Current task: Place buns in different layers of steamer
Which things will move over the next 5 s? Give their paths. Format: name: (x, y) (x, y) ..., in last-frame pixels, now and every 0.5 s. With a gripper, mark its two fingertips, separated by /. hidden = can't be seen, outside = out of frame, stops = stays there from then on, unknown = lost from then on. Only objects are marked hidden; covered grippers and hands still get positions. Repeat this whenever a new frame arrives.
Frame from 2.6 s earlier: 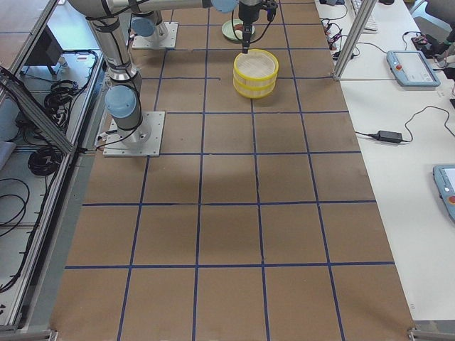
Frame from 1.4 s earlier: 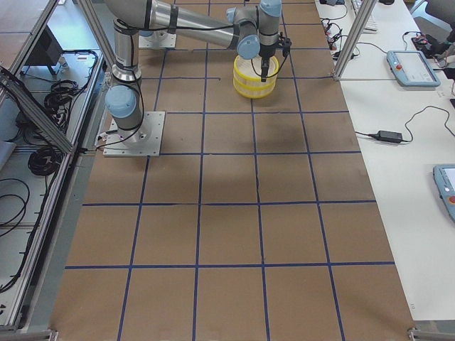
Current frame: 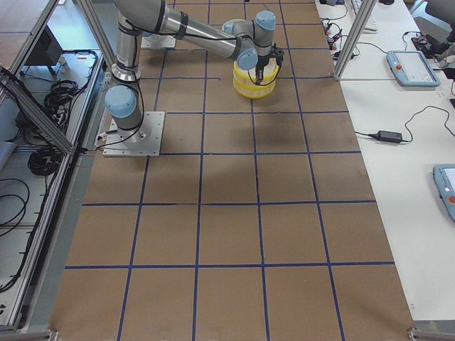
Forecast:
yellow steamer layer: (256, 69) (254, 66) (253, 62) (250, 62) (246, 70) stops
robot's left gripper: outside/(247, 2) outside/(247, 2) outside/(247, 3) (252, 10)/(251, 19) (251, 19)/(246, 26) (247, 25)/(241, 30) (243, 30)/(237, 35) (241, 30)/(236, 35) (238, 31)/(236, 33) (243, 23)/(243, 23) (250, 27)/(250, 28)
robot's right gripper: (257, 82)/(258, 84) (259, 81)/(259, 82) (260, 76)/(260, 78) (251, 75)/(251, 76) (247, 86)/(247, 87) stops

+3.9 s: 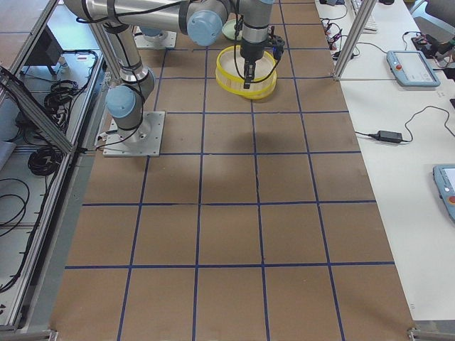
yellow steamer layer: (245, 70) (245, 70) (245, 70) (246, 70) (246, 70) (246, 70) (246, 70) (247, 70) (251, 66) (255, 62) (256, 60)
robot's left gripper: (238, 31)/(235, 34) (242, 24)/(242, 25) (249, 25)/(249, 26) (256, 50)/(257, 51) (252, 69)/(254, 71) (251, 65)/(257, 70) (252, 60)/(257, 66) (255, 46)/(259, 53) (251, 18)/(254, 26) (243, 12)/(244, 19) (238, 19)/(239, 25)
robot's right gripper: (247, 87)/(247, 88) (247, 87)/(247, 88) (247, 87)/(247, 88) (247, 87)/(247, 88) (247, 87)/(247, 88) (247, 87)/(247, 88) (247, 87)/(248, 88) (247, 87)/(247, 88) (247, 85)/(247, 87) (253, 76)/(253, 77) (256, 74)/(256, 75)

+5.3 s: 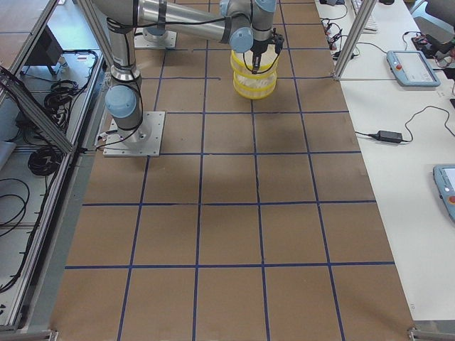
robot's left gripper: (237, 22)/(238, 28) (239, 24)/(239, 26) (247, 17)/(247, 17) (252, 20)/(252, 21) (253, 20)/(253, 21) (253, 20)/(253, 20) (253, 19)/(253, 20) (253, 19)/(254, 20) (253, 19)/(253, 20) (255, 17)/(256, 17) (258, 25)/(259, 25)
robot's right gripper: (254, 72)/(254, 73) (253, 74)/(253, 75) (255, 78)/(255, 79) (257, 77)/(257, 78) (255, 77)/(255, 79) (253, 81)/(253, 82) (255, 80)/(254, 81) (255, 80)/(254, 82) (254, 81)/(254, 83) (258, 77)/(257, 83) (259, 64)/(257, 76)

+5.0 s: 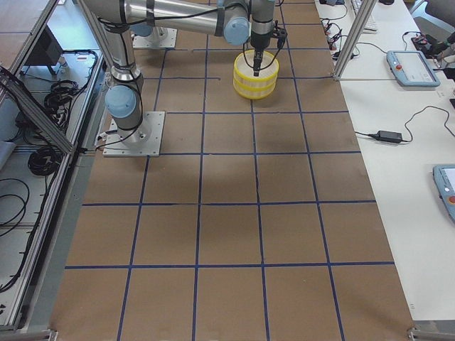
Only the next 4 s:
robot's left gripper: (258, 26)/(259, 26) (259, 52)/(260, 52) (257, 58)/(261, 60) (255, 53)/(261, 57) (255, 36)/(262, 39) outside outside outside outside
robot's right gripper: (258, 63)/(256, 75) (246, 55)/(244, 68) (247, 52)/(244, 66) (247, 51)/(245, 65) (247, 50)/(245, 64) (248, 48)/(246, 62) (250, 46)/(248, 60) (254, 46)/(253, 60) (250, 45)/(249, 59)

